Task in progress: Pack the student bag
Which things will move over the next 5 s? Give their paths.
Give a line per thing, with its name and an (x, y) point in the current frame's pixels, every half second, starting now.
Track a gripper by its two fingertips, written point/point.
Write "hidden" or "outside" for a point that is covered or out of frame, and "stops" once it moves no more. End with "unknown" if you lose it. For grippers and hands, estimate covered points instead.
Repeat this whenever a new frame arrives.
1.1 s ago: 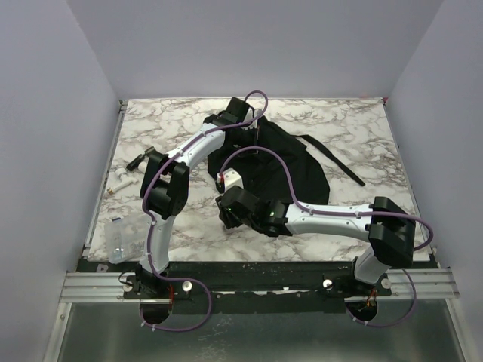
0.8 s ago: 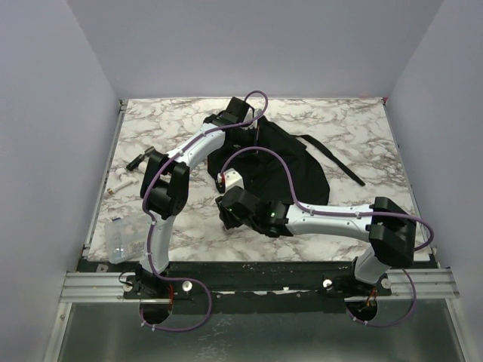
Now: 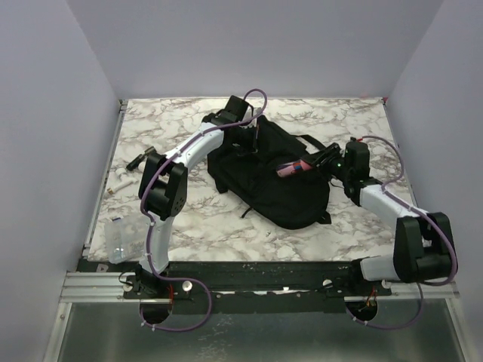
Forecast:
pink-capped tube: (294, 167) (276, 162) (274, 164) hidden hidden hidden hidden hidden hidden hidden hidden
robot's left gripper: (264, 160)/(264, 160) (268, 158)/(268, 158) (269, 161)/(269, 161) (269, 161)/(269, 161) (269, 161)/(269, 161) (268, 162)/(268, 162) (268, 162)/(268, 162) (268, 162)/(268, 162) (263, 164)/(271, 162) (239, 193)/(244, 187) (250, 189)/(253, 178)
robot's right gripper: (303, 158)/(308, 165) (282, 156)/(284, 164) (275, 157)/(276, 170) (280, 166)/(280, 168) (266, 160)/(266, 161) (275, 176)/(284, 179) (261, 174)/(267, 172) (259, 178)/(265, 178) (259, 181)/(259, 181) stops

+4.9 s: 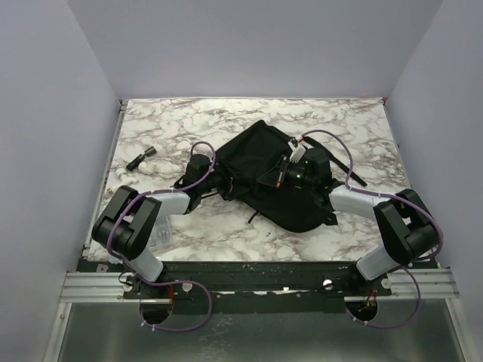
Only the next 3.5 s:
robot's left gripper: (249, 188)/(253, 178) (251, 197)/(255, 183) (255, 183)/(255, 183) (249, 189)/(249, 189) (249, 193)/(251, 187) (241, 192)/(246, 186) (178, 166)/(194, 173) (115, 176)/(141, 184)
robot's right gripper: (258, 180)/(258, 180) (258, 180)/(258, 180) (264, 175)/(264, 175) (300, 138)/(300, 138) (308, 135)/(314, 139) (288, 157)/(304, 158) (327, 149)/(349, 143) (360, 149)/(386, 145)

